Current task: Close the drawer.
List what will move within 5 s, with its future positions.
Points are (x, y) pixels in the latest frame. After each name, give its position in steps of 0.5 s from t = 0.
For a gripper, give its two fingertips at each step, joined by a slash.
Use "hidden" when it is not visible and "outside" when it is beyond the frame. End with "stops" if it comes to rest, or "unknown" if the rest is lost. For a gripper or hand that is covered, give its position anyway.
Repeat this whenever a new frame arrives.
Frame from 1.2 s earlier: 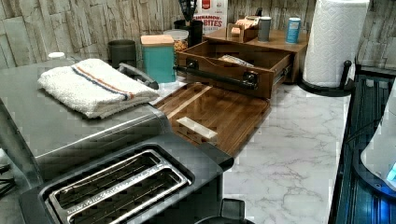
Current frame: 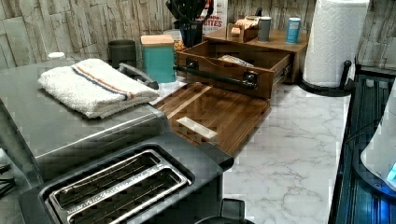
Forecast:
wooden drawer with black handle: (234, 66) (234, 66) (234, 66) (234, 65) (235, 65) (235, 65) (246, 57) (253, 52) stops
black robot gripper: (187, 48)/(191, 48) (189, 75)/(194, 75) (190, 87)/(194, 87) (194, 87)/(198, 87) (197, 87)/(202, 87) (201, 87)/(205, 87) (213, 78)/(218, 78) (222, 72)/(226, 72) (226, 69)/(230, 69) stops

